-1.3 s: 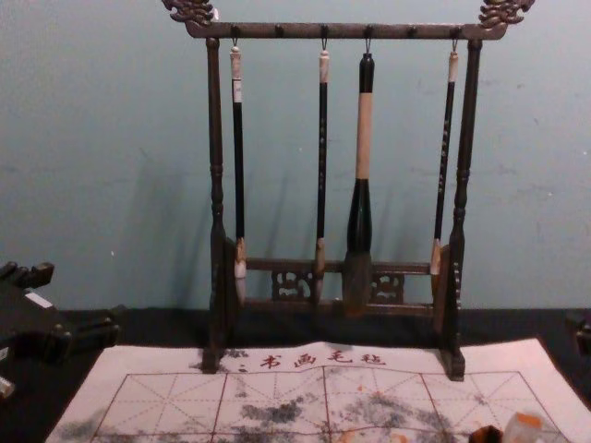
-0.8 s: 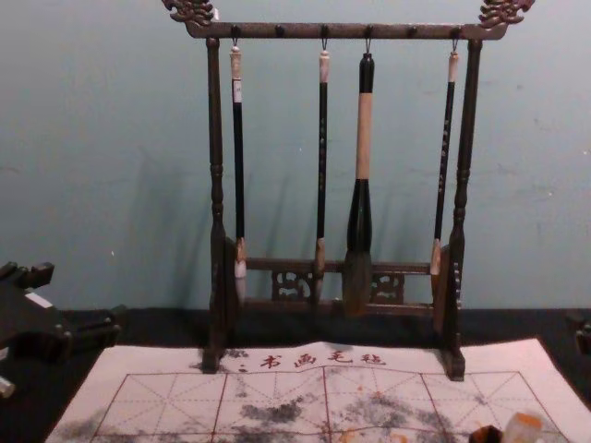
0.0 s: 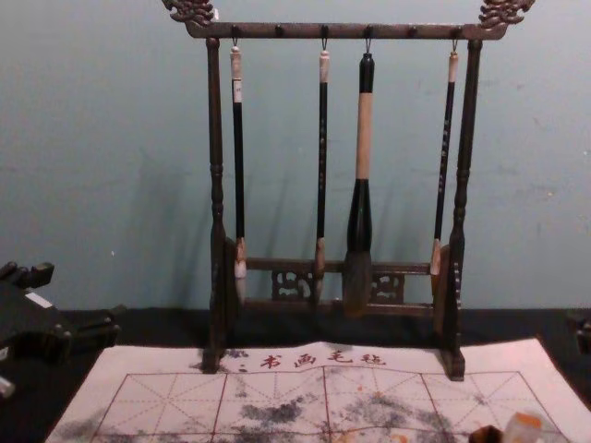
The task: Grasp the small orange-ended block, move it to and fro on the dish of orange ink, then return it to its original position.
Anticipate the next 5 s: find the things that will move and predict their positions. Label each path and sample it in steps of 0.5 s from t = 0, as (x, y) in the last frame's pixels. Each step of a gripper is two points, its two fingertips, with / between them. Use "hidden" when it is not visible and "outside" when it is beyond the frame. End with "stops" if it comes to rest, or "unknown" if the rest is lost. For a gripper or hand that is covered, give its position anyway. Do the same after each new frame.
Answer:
robot's right gripper: (575, 318)/outside (575, 318)/outside (575, 318)/outside (579, 305)/outside outside outside outside/(583, 381) outside/(555, 387) outside/(538, 386) outside/(523, 387) outside/(521, 387)

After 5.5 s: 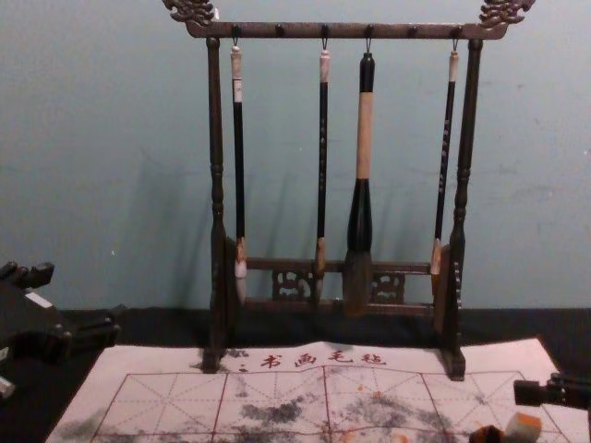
small orange-ended block: (521, 432) (524, 430) (527, 429) (527, 428) (520, 416) (496, 379) (467, 335) (433, 373) (401, 417) (374, 438) (358, 439)
robot's right gripper: outside/(518, 391) (511, 427)/(516, 404) (517, 419)/(519, 412) (517, 419)/(519, 412) (514, 402)/(516, 395) (510, 334)/(513, 327) (467, 292)/(471, 287) (423, 346)/(427, 339) (385, 424)/(389, 414) outside/(361, 441) outside

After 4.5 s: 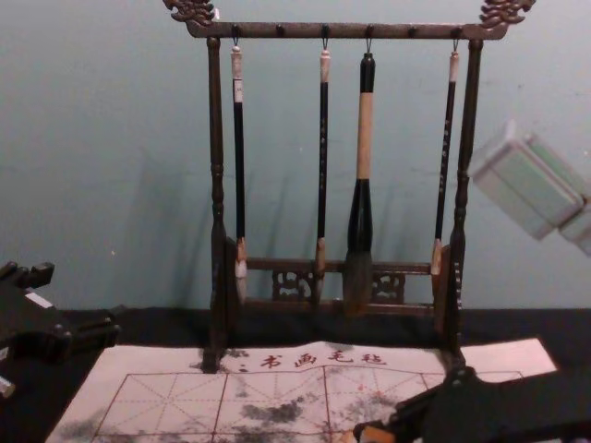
small orange-ended block: (374, 438) (358, 439) (342, 440) (333, 441) (355, 441) (377, 441) hidden hidden (356, 435) (368, 438) (363, 437)
robot's right gripper: outside/(361, 441) outside outside outside outside/(340, 436) outside outside outside outside/(343, 436) outside/(361, 441) outside

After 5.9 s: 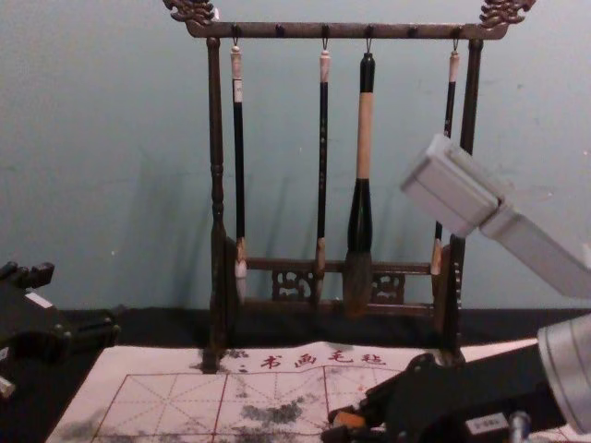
small orange-ended block: (346, 432) hidden hidden hidden (351, 435) (366, 436) (388, 434) (412, 408) (473, 378) (506, 384) (512, 402)
robot's right gripper: (333, 435)/(336, 426) (357, 432)/(360, 422) outside outside outside/(332, 435) (357, 441)/(361, 432) outside/(369, 439) (396, 384)/(400, 376) (468, 349)/(472, 342) (501, 359)/(505, 353) (500, 376)/(504, 369)

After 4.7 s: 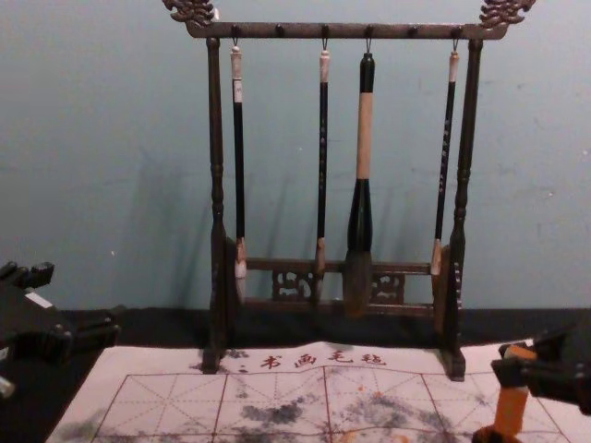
small orange-ended block: (513, 390) (510, 409) (504, 423) (501, 427) (500, 428) (504, 430) (511, 433) (514, 434) stops
robot's right gripper: (501, 366)/(505, 359) (499, 385)/(503, 378) (490, 408)/(494, 401) (486, 419)/(490, 412) (484, 420)/(488, 412) (484, 419)/(488, 411) (472, 434)/(490, 399) outside/(498, 386) (459, 378)/(502, 326) (541, 286)/outside (582, 355)/outside

